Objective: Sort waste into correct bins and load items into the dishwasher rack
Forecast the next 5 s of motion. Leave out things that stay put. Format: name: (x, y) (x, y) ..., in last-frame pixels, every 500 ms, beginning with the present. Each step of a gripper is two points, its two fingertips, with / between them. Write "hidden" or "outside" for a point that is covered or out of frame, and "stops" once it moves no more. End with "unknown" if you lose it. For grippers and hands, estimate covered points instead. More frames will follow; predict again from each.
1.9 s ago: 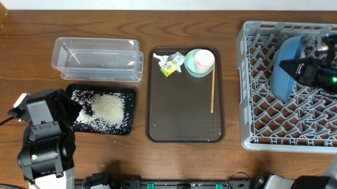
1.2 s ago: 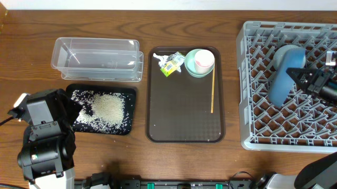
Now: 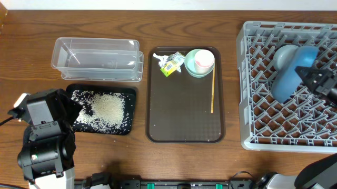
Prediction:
large blue bowl: (294, 74) (301, 76) (307, 77) (311, 86) (311, 95) (306, 103) stops
wooden chopstick: (213, 87) (213, 87) (213, 87) (213, 87) (213, 87) (213, 87) (213, 87) (213, 87) (213, 87) (218, 82) (249, 59)
right gripper: (295, 69)/(300, 75) (300, 74)/(305, 76) (304, 79)/(311, 77) (313, 87)/(318, 84) outside (314, 83)/(319, 88) (252, 80)/(255, 87) (212, 81)/(216, 87) (209, 88)/(216, 88) (216, 84)/(219, 84) (245, 65)/(248, 65)

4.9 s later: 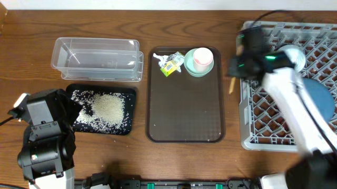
wooden chopstick: (236, 63) (300, 41) (267, 49) hidden hidden hidden hidden hidden hidden hidden hidden
right gripper: (234, 66)/(237, 66) (289, 59)/(292, 60) (264, 59)/(267, 60) (244, 56)/(245, 61) (224, 54)/(224, 63) (194, 57)/(200, 68) (194, 60)/(204, 68) (193, 59)/(204, 64) (194, 54)/(206, 57) (201, 45)/(211, 47) (198, 54)/(209, 58)

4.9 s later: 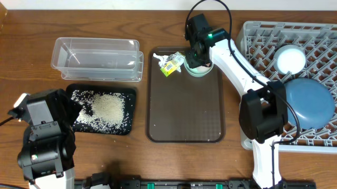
pink cup: (204, 59) (221, 41) (240, 28) (270, 39) (300, 50) (325, 60) (326, 66) (327, 72) (328, 75) stops
right gripper: (194, 59)/(206, 61) (215, 37)/(222, 46) (239, 22)/(240, 37) (272, 34)/(274, 47) (305, 45)/(307, 57) (331, 55)/(334, 66) outside outside outside outside (321, 60)/(333, 71)

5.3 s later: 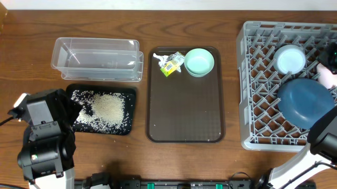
small mint green bowl: (199, 62) (199, 62) (199, 62) (199, 62) (199, 62) (199, 62) (199, 65) (200, 66) (236, 36) (286, 58) (336, 94)
right gripper: (320, 61)/(333, 72) (320, 62)/(333, 75) (326, 69)/(335, 78) (276, 52)/(284, 63) (227, 36)/(233, 47) (182, 60)/(191, 67) (185, 69)/(192, 71) (186, 70)/(192, 71) (224, 41)/(230, 44) outside outside

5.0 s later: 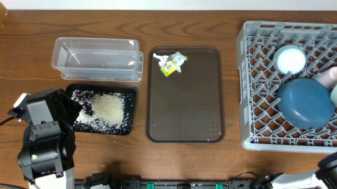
small mint green bowl: (336, 94) hidden hidden (336, 91) hidden hidden hidden hidden hidden hidden (336, 114)

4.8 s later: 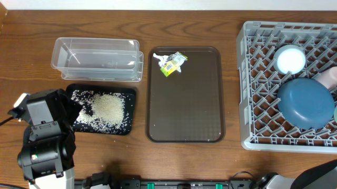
right gripper: outside outside outside outside outside (210, 40)/(218, 53) (167, 60)/(168, 72) (174, 60)/(173, 72) (175, 59)/(173, 71) (176, 60)/(175, 67) (177, 60)/(176, 65)

